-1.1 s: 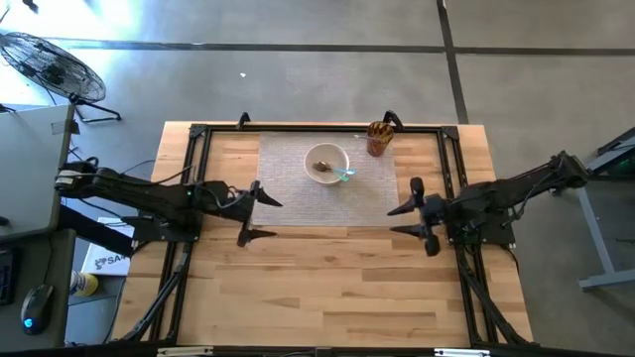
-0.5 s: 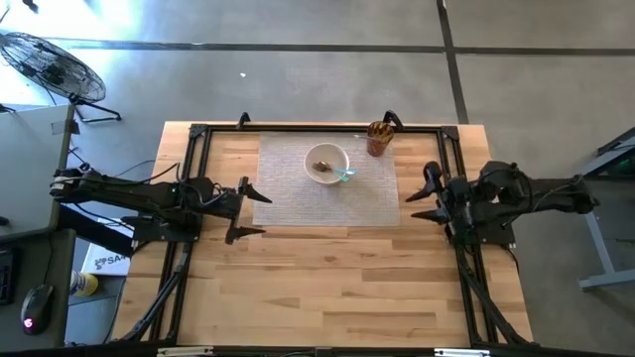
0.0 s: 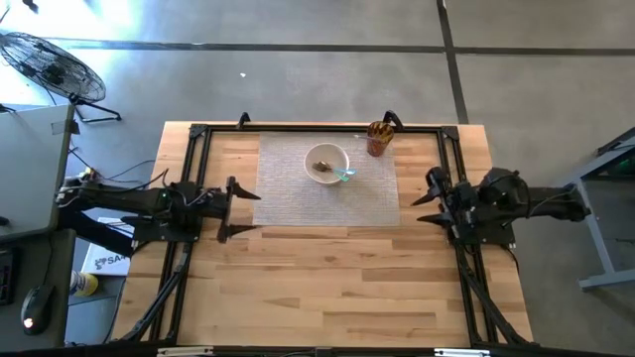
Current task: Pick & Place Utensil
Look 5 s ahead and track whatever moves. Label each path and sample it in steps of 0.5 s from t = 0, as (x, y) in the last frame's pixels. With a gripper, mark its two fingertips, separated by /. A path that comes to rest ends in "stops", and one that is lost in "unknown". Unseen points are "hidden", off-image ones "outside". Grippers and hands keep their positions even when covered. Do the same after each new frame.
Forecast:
robot's right gripper: (418, 218)/(413, 205) (407, 225)/(403, 213) (401, 219)/(398, 208) stops

